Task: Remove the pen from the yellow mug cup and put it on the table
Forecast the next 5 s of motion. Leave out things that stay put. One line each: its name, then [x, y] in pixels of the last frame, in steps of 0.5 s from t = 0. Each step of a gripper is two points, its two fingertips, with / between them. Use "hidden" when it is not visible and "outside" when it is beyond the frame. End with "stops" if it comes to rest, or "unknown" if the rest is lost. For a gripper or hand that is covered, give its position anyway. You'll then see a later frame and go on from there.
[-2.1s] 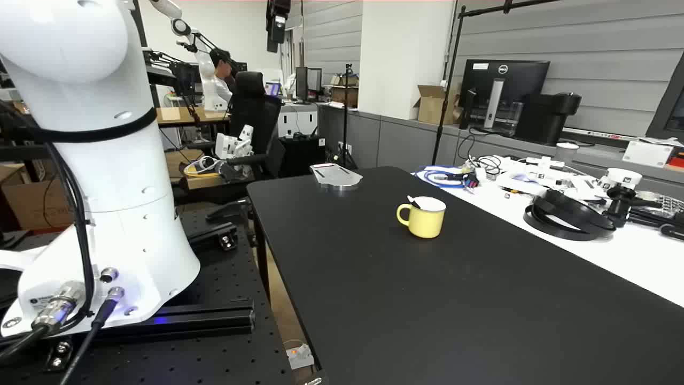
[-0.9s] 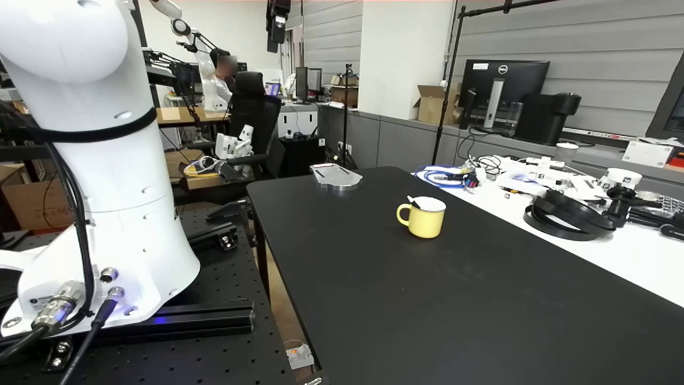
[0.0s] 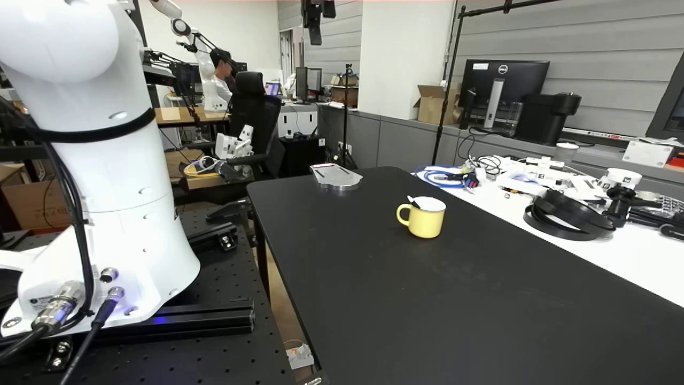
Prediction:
gripper: [332, 17]/[319, 43] [373, 7]/[355, 39] outside/[402, 3] outside outside outside [493, 6]/[456, 32] [455, 75]/[425, 87] [437, 119]/[409, 123] [431, 127]/[404, 129] [431, 132]/[404, 134]

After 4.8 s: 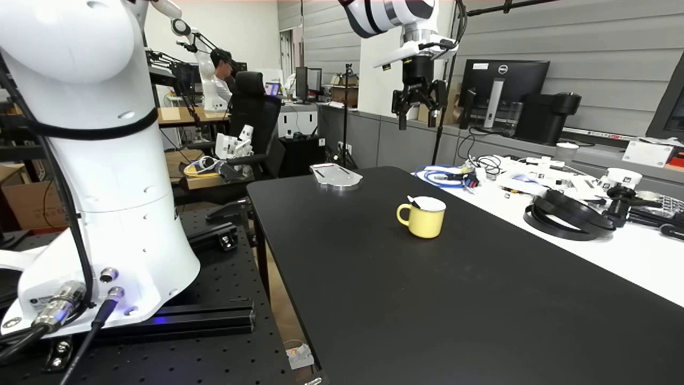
black and grey marker pen: [422, 211] [422, 211] [422, 211] [422, 211] [422, 211] [422, 211] [422, 211] [422, 212] [424, 207] [430, 179] [421, 150]
gripper: [431, 127]/[404, 130] [431, 146]/[405, 146] [435, 167]/[409, 165] [430, 182]/[406, 177] [426, 190]/[403, 184] [427, 196]/[403, 189] [422, 201]/[405, 196] [414, 204]/[409, 203] [415, 199]/[412, 198] [423, 169]/[421, 168] [420, 138]/[417, 137]

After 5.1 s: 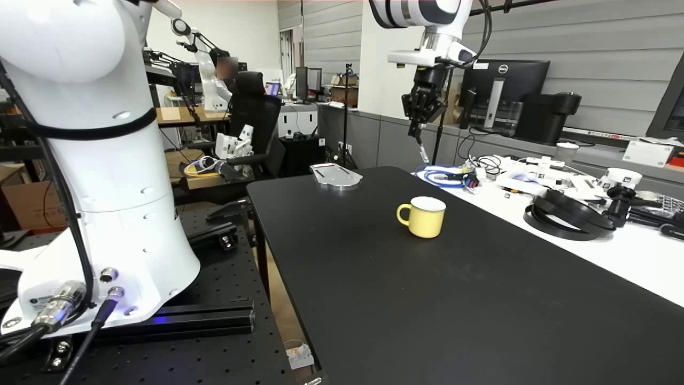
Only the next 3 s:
black and grey marker pen: [420, 147] [391, 163] [382, 183] [377, 205] [378, 216] stops
gripper: [416, 137]/[413, 136] [386, 155]/[383, 154] [377, 178]/[374, 177] [373, 198]/[369, 197] [385, 194]/[370, 189] [398, 171]/[373, 165] [398, 171]/[373, 165]

